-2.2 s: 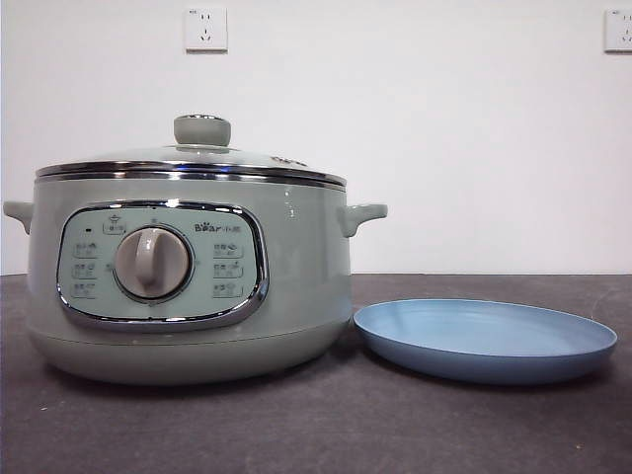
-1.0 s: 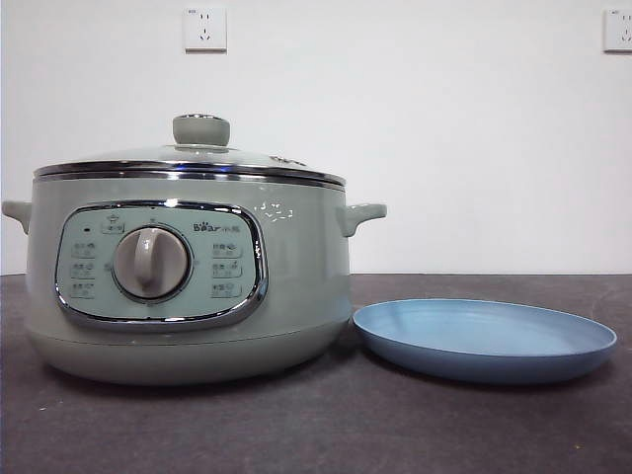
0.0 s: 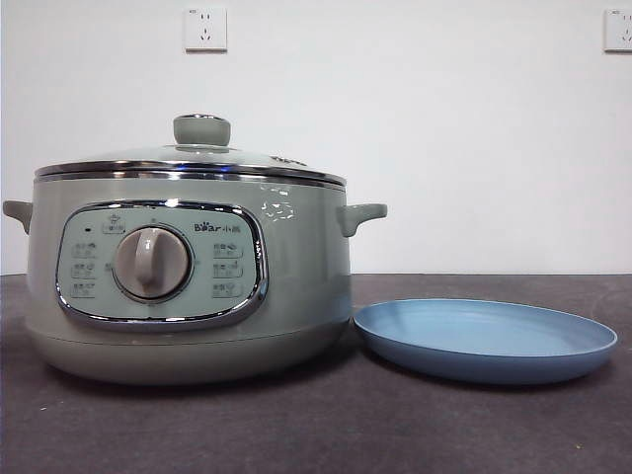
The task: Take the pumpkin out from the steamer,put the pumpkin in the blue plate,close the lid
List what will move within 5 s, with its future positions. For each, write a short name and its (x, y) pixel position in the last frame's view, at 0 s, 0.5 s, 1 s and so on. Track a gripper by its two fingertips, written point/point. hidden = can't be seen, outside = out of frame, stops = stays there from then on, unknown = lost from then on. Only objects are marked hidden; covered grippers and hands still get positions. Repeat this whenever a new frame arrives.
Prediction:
left gripper: outside (22, 10)/(49, 0) (69, 19)/(106, 0) (137, 65)/(186, 43) (183, 120)/(241, 98) (182, 147)/(235, 131) (183, 141)/(226, 132) (179, 130)/(221, 122) outside outside outside
right gripper: outside outside outside outside outside outside outside outside outside (356, 6)/(431, 79) (187, 62)/(279, 110)

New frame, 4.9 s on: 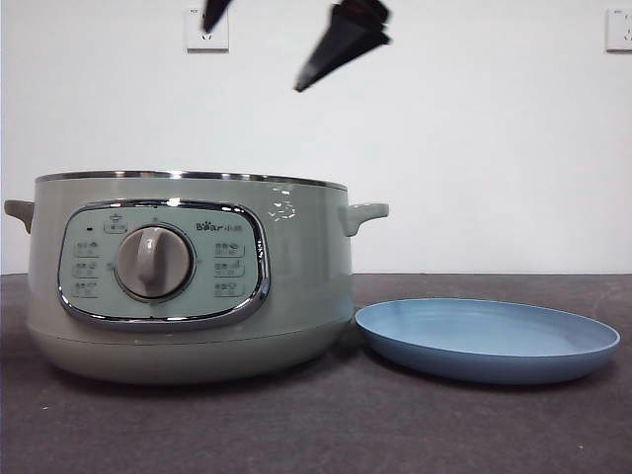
glass steamer lid with knob: hidden hidden hidden hidden hidden (40, 3) (68, 0) (75, 0) (99, 8) (150, 81) (186, 137)
orange toy pumpkin: hidden hidden hidden hidden (430, 86) (527, 204) (490, 305) (499, 314) stops
left gripper: outside outside outside outside outside outside outside outside outside (141, 48)/(185, 41) (181, 117)/(226, 110)
right gripper: (206, 31)/(297, 90) (131, 175)/(229, 189) (153, 247)/(242, 258) (215, 180)/(289, 192) (392, 79)/(474, 85) (484, 210)/(570, 194) (449, 305)/(533, 294) (443, 327)/(545, 314) (441, 160)/(538, 171) (484, 22)/(576, 45) (517, 0)/(595, 12)

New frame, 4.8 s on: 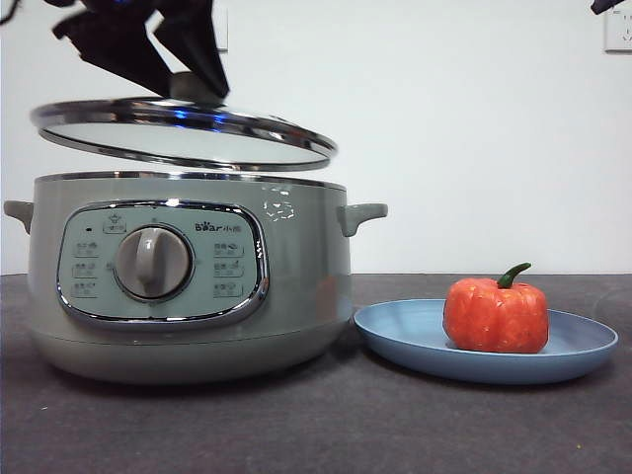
glass steamer lid with knob: (185, 125) (189, 156) stops
left gripper: (180, 103)/(224, 96) (183, 142)/(228, 134) (151, 127)/(214, 117) (109, 69)/(160, 54) (50, 31)/(77, 5) (16, 64)/(14, 34) (4, 63)/(0, 37) outside outside outside outside
right gripper: (513, 0)/(594, 11) (523, 0)/(598, 15) (541, 0)/(607, 21) outside (538, 0)/(587, 6) (561, 0)/(595, 42) (619, 20)/(607, 71) (630, 39)/(615, 86) (630, 39)/(615, 86) (630, 39)/(615, 86) outside

